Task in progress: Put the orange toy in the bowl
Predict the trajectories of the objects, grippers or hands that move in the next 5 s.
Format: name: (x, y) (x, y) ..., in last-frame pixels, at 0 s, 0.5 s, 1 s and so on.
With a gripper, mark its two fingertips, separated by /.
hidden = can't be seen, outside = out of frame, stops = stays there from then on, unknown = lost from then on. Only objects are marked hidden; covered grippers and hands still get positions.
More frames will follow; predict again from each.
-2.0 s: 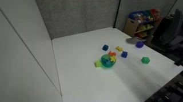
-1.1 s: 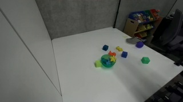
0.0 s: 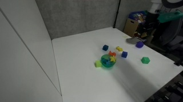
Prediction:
orange toy: (112, 54) (112, 54) (112, 54) (112, 54) (112, 54) (112, 54) (112, 54) (112, 54) (112, 54) (112, 53) (110, 49)
gripper: (149, 35)/(139, 38) (135, 34)/(127, 37) (128, 35)/(123, 38) (124, 38)/(122, 42) (121, 41)/(120, 45) (122, 40)/(120, 44) (119, 46)/(118, 50) (116, 48)/(115, 53) (114, 51)/(113, 55) (113, 54)/(112, 56) (111, 50)/(111, 52)

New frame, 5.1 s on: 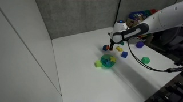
orange toy: (109, 48) (107, 47) (109, 52) (111, 58) (111, 61) stops
gripper: (110, 48)/(110, 50) (108, 47)/(108, 49) (111, 51)/(111, 53) (113, 58)/(113, 60) (111, 60)/(112, 63) (111, 55)/(111, 61) (117, 46)/(116, 52) (130, 43)/(127, 47) (140, 43)/(133, 46) (149, 42)/(139, 44) (157, 37)/(146, 40)

